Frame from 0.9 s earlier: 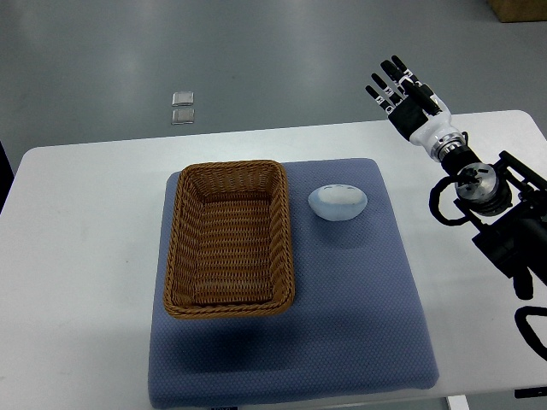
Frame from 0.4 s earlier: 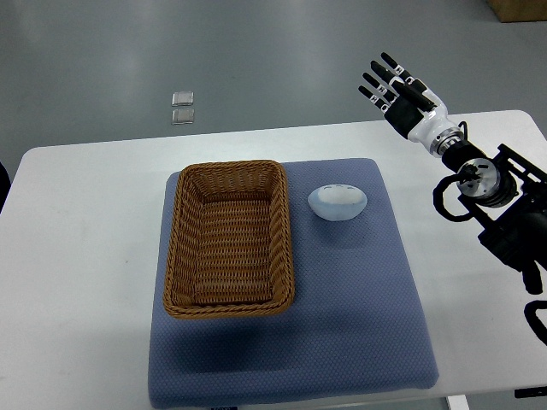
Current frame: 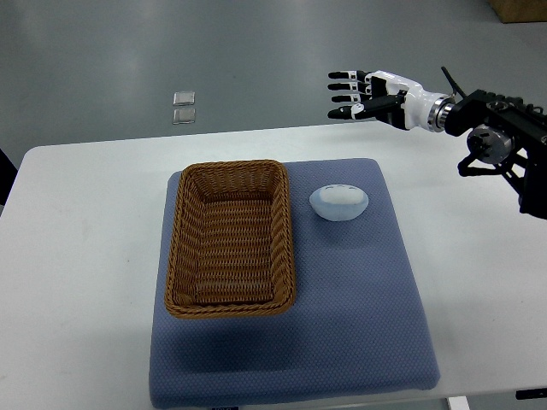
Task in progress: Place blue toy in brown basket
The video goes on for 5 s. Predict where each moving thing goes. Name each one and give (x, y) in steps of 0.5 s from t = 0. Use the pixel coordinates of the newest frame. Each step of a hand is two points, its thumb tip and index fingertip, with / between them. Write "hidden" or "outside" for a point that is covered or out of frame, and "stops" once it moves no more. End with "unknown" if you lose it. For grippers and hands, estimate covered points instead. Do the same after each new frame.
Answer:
light blue oval plush toy: (338, 202) (338, 202) (338, 202) (339, 205) (340, 207) (341, 209) (288, 183) (242, 199) (231, 227) (235, 239) (235, 243)
five-fingered robot hand: (329, 114)/(329, 75) (358, 141)/(328, 103) (331, 189)/(292, 156) (334, 198)/(304, 167) (336, 206)/(316, 179) (339, 215)/(327, 190) (287, 188)/(273, 158) (241, 204)/(227, 175) (228, 231)/(217, 204) (236, 249)/(218, 220) (226, 249)/(200, 212)

